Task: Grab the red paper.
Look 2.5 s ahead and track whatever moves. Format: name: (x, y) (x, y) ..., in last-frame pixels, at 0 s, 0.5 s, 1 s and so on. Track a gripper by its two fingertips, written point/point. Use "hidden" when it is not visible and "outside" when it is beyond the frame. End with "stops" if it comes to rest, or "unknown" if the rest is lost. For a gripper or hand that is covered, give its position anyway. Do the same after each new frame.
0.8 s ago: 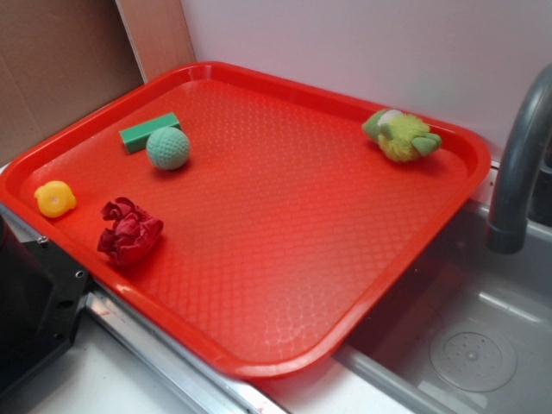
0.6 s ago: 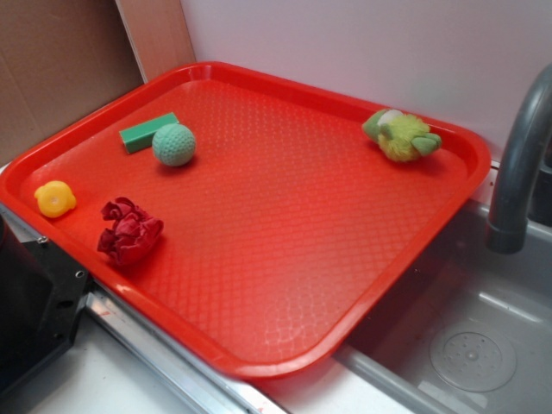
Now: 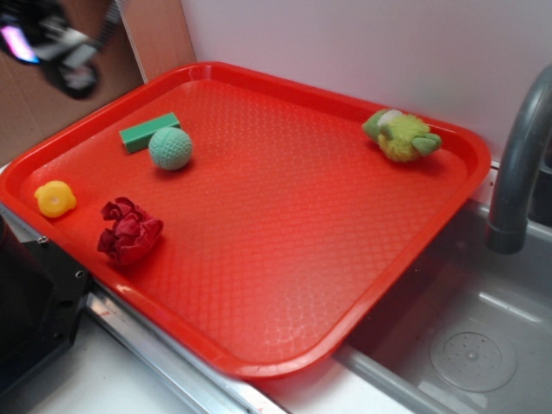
crumpled red paper: (129, 232) (129, 232) (140, 237) (147, 241) (158, 242) (167, 241)
mint green dimpled ball: (170, 148) hidden (77, 205) (72, 207) (73, 206) (75, 204)
black robot gripper: (85, 93)/(22, 56) (169, 213)/(111, 167) (133, 181)/(75, 138) (110, 199)/(52, 153) (150, 250)/(92, 201) (190, 286)/(131, 235)

